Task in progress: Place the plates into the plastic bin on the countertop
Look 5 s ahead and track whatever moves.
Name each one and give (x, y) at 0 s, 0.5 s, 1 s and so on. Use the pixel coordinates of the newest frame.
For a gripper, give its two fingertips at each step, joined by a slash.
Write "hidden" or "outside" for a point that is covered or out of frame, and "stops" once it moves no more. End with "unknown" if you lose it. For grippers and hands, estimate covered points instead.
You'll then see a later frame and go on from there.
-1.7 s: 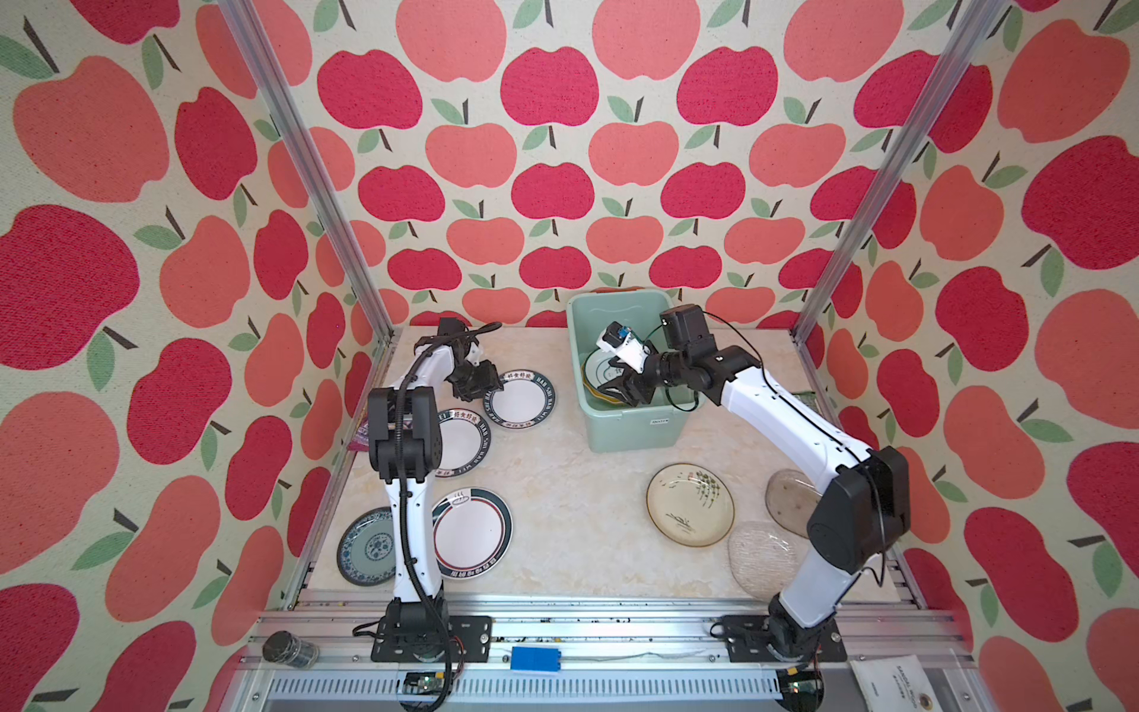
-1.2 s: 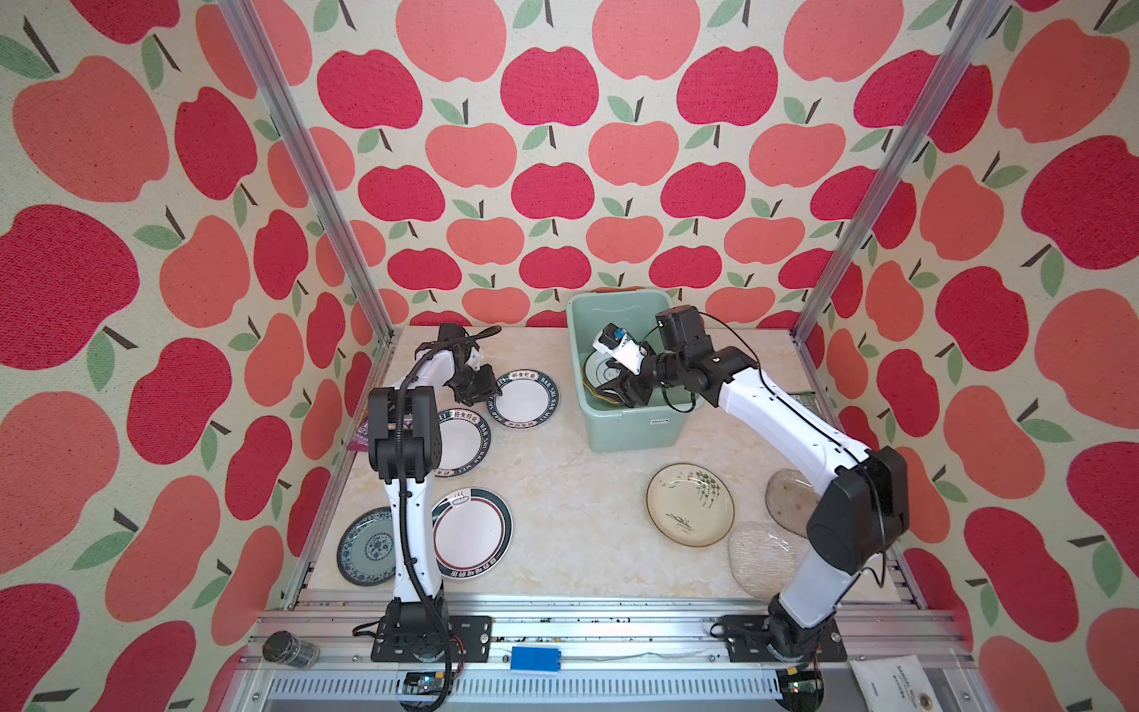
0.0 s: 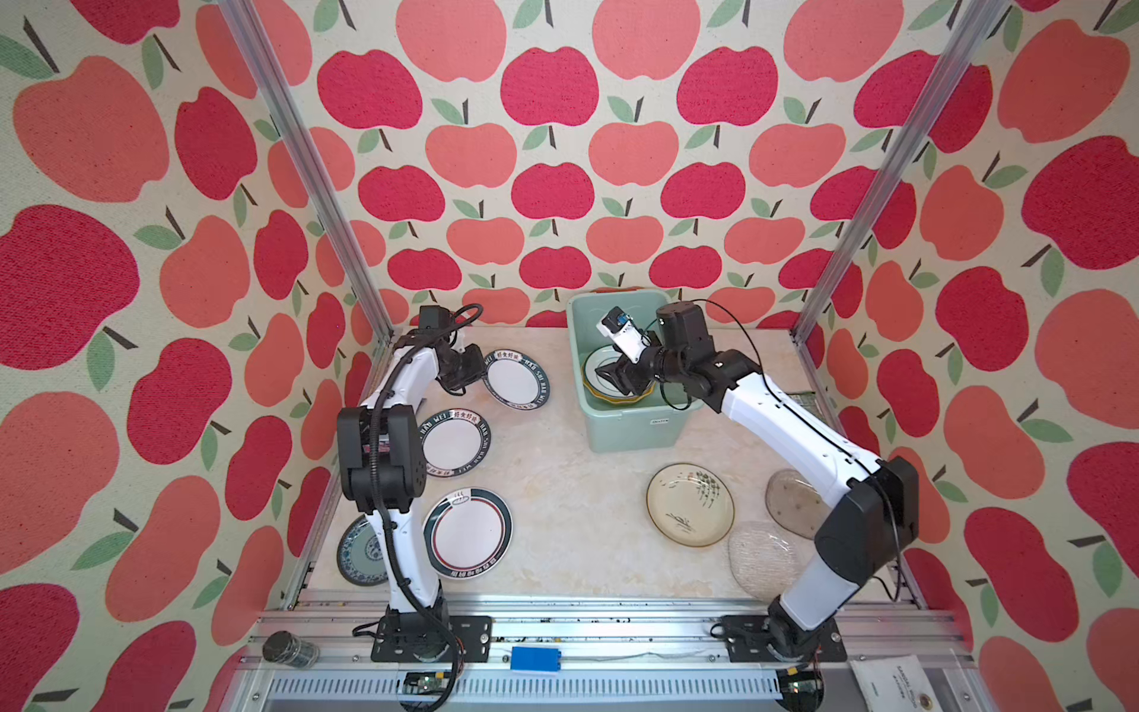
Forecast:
white plate with lettered green rim: (514, 379) (508, 321) (525, 273) (553, 257) (573, 260) (584, 263) (591, 266) (591, 269) (608, 303) (625, 338) (628, 340)
robot's left gripper: (484, 374)/(486, 373) (467, 319)/(469, 318) (487, 282)/(489, 280) (517, 276)/(518, 274) (536, 273)/(536, 271) (550, 278)/(551, 276) (552, 280)/(553, 278) (550, 285)/(556, 277) (481, 285)/(509, 269) (471, 300)/(511, 298) (475, 305)/(515, 305)
robot's right gripper: (597, 371)/(614, 349) (612, 325)/(634, 314) (634, 277)/(652, 289) (617, 273)/(627, 292) (605, 280)/(612, 299) (600, 277)/(603, 291) (599, 272)/(600, 279) (600, 277)/(600, 280) (616, 305)/(618, 309) (631, 342)/(633, 345) (630, 340)/(632, 344)

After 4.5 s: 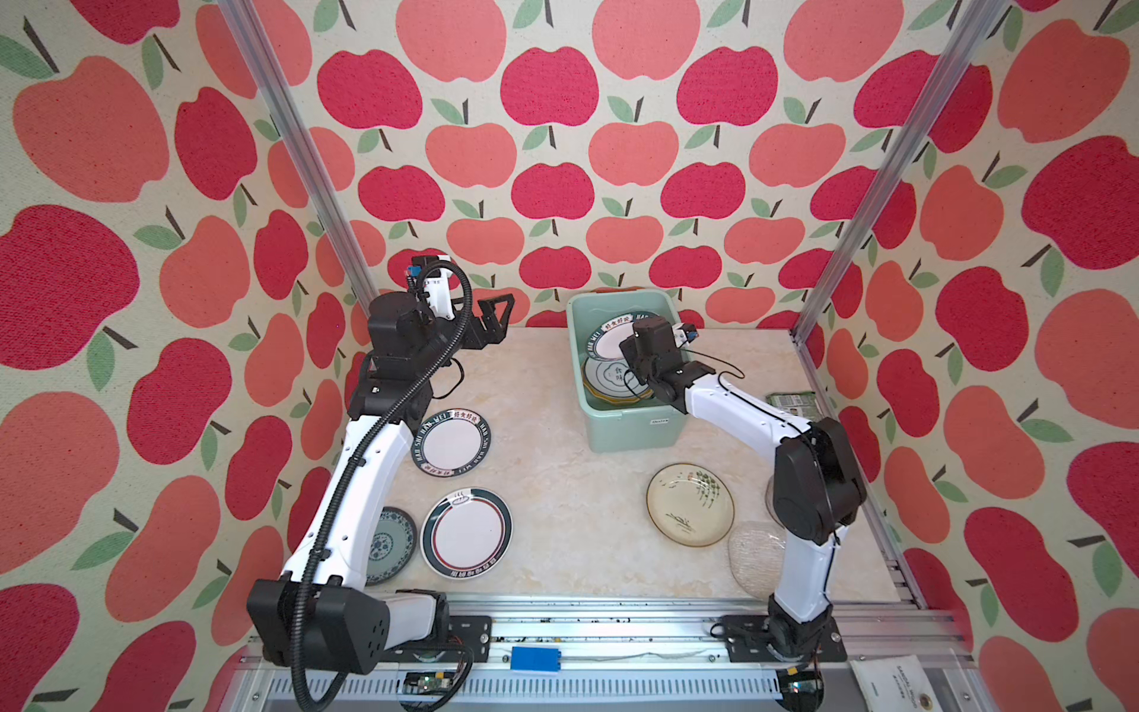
white plate with lettered green rim: (625, 338) (628, 340) (625, 348) (622, 356) (621, 362) (620, 364) stops
robot's right gripper: (631, 342)/(633, 345) (630, 340)/(632, 344) (624, 350)/(627, 354) (624, 359)/(626, 362) (625, 359)/(627, 362) (625, 362)/(631, 369) (627, 363)/(636, 375) (627, 375)/(637, 387) stops

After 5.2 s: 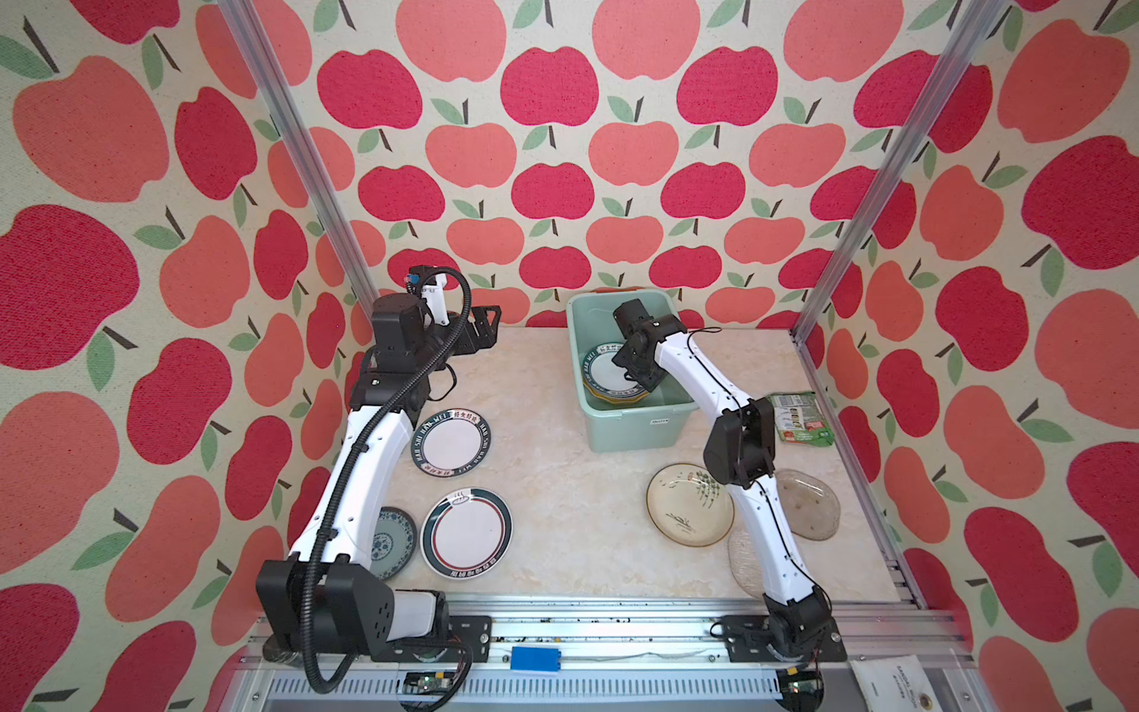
white plate with green and red rim: (466, 532) (466, 532) (466, 532) (466, 532) (466, 532) (466, 532) (465, 537) (473, 532) (483, 519) (490, 505) (497, 491)
robot's left gripper: (457, 316)/(498, 310) (422, 360)/(468, 343) (397, 456)/(432, 415) (401, 513)/(417, 460) (398, 516)/(415, 465) (398, 517)/(416, 465) (399, 517)/(416, 467) (399, 516)/(417, 466) (421, 470)/(452, 435) (449, 500)/(479, 469) (457, 522)/(484, 492)
robot's right gripper: (626, 365)/(647, 383) (610, 323)/(638, 330) (550, 336)/(570, 325) (484, 440)/(492, 418) (480, 494)/(486, 476) (484, 504)/(489, 490) (485, 507)/(488, 500) (485, 501)/(487, 498) (512, 459)/(513, 458) (518, 455)/(519, 454) (521, 448)/(522, 448)

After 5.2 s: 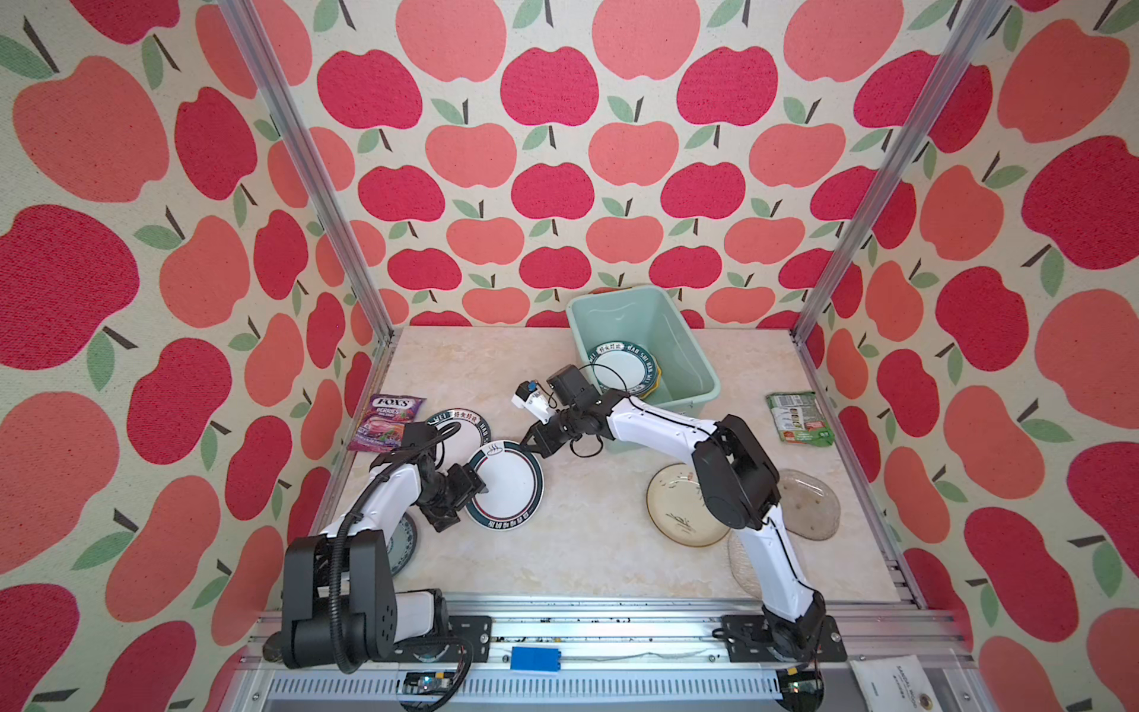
white plate with green and red rim: (500, 486) (498, 491) (495, 496) (494, 500) (493, 501) (495, 501) (499, 501) (499, 503) (500, 481) (507, 424) (543, 347)
robot's left gripper: (460, 519)/(486, 491) (464, 522)/(485, 501) (463, 513)/(478, 498) (454, 516)/(472, 497) (440, 528)/(464, 505) (454, 517)/(469, 502) (458, 517)/(469, 507) (457, 517)/(469, 504) (438, 509)/(462, 484) (407, 447)/(435, 415) (408, 339)/(445, 317)
robot's right gripper: (521, 448)/(521, 447) (520, 449)/(521, 449) (518, 459)/(519, 458) (516, 465)/(518, 464) (517, 465)/(518, 464) (517, 466)/(519, 465) (511, 472)/(515, 470) (511, 474)/(513, 473) (510, 470)/(511, 469) (516, 403)/(517, 402) (566, 324)/(567, 324)

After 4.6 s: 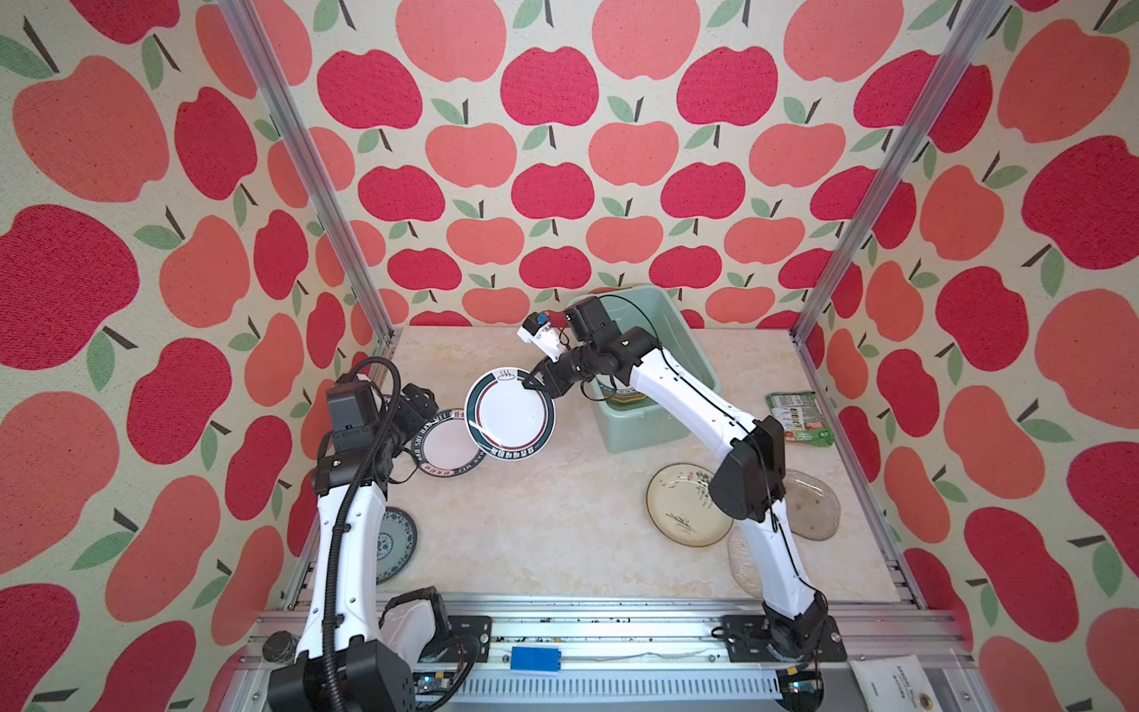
white plate with green and red rim: (509, 413) (552, 331) (594, 322) (636, 313) (638, 316) (630, 341) stops
robot's left gripper: (400, 425)/(430, 394) (421, 328)/(458, 308) (487, 296)/(524, 291) (496, 299)/(533, 298) (492, 300)/(527, 297) (483, 307)/(517, 302) stops
robot's right gripper: (524, 385)/(525, 384) (575, 311)/(577, 310) (647, 278)/(649, 279) (671, 311)/(672, 312) (662, 320)/(663, 322) (650, 350)/(651, 351) (646, 354)/(647, 356) (644, 349)/(645, 352) (647, 345)/(649, 350) stops

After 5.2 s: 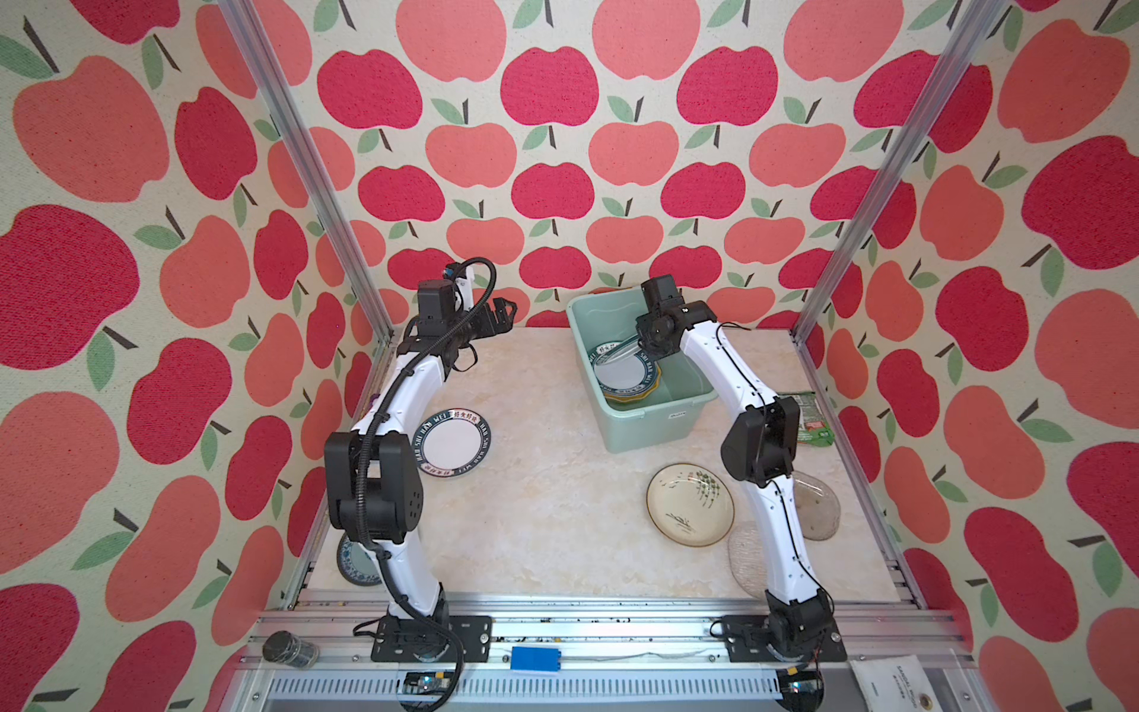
robot's left gripper: (480, 313)/(515, 306) (479, 315)/(514, 308) (474, 329)/(510, 322) (451, 341)/(489, 333) (450, 345)/(489, 336) (450, 337)/(490, 330) (447, 341)/(488, 332) (425, 361)/(465, 342) (404, 396)/(442, 368) (396, 448)/(429, 414) (402, 467)/(429, 432)
robot's right gripper: (644, 339)/(647, 347) (645, 346)/(646, 348) (635, 357)/(636, 358) (626, 369)/(627, 371) (624, 378)/(626, 383) (617, 382)/(620, 389) (616, 372)/(623, 389) (622, 363)/(632, 381) (622, 324)/(636, 340) (618, 313)/(632, 322) (588, 323)/(599, 326)

